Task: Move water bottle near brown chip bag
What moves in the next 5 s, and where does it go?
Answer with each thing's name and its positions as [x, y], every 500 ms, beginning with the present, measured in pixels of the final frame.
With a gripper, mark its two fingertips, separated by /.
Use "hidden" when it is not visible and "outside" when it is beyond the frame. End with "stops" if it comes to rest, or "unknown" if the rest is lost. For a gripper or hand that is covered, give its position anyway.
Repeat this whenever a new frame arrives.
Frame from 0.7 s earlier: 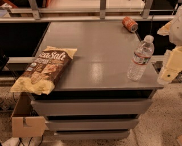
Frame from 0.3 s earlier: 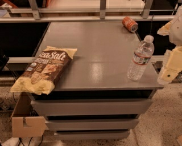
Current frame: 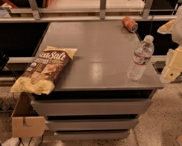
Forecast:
clear plastic water bottle: [141, 59] [141, 59] [141, 59] [141, 59] [141, 59] [141, 59] [141, 59] [141, 60] [139, 61] [139, 61] [143, 55]
robot gripper: [158, 31]/[162, 80] [156, 34]/[164, 82] [154, 37]/[163, 82] [151, 41]/[161, 81] [148, 42]/[158, 79] [145, 42]/[155, 77] [140, 43]/[151, 77] [137, 46]/[145, 74] [136, 54]/[135, 68] [136, 55]/[134, 67] [139, 48]/[138, 60]

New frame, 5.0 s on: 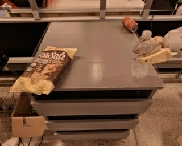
clear plastic water bottle: [143, 55] [145, 49] [137, 45] [118, 44] [102, 48] [90, 53] [82, 54] [78, 55] [76, 55] stops
robot gripper: [139, 48]/[138, 60] [142, 42]/[140, 55] [133, 39]/[132, 52] [114, 38]/[113, 51] [99, 42]/[98, 54] [87, 46]/[86, 57] [79, 47]/[79, 58] [75, 48]/[74, 59] [72, 48]/[72, 60] stops

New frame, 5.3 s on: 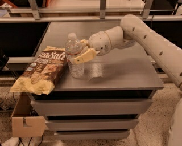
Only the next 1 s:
robot gripper: [71, 50]/[71, 61] [71, 46]/[76, 65] [71, 41]/[88, 69]

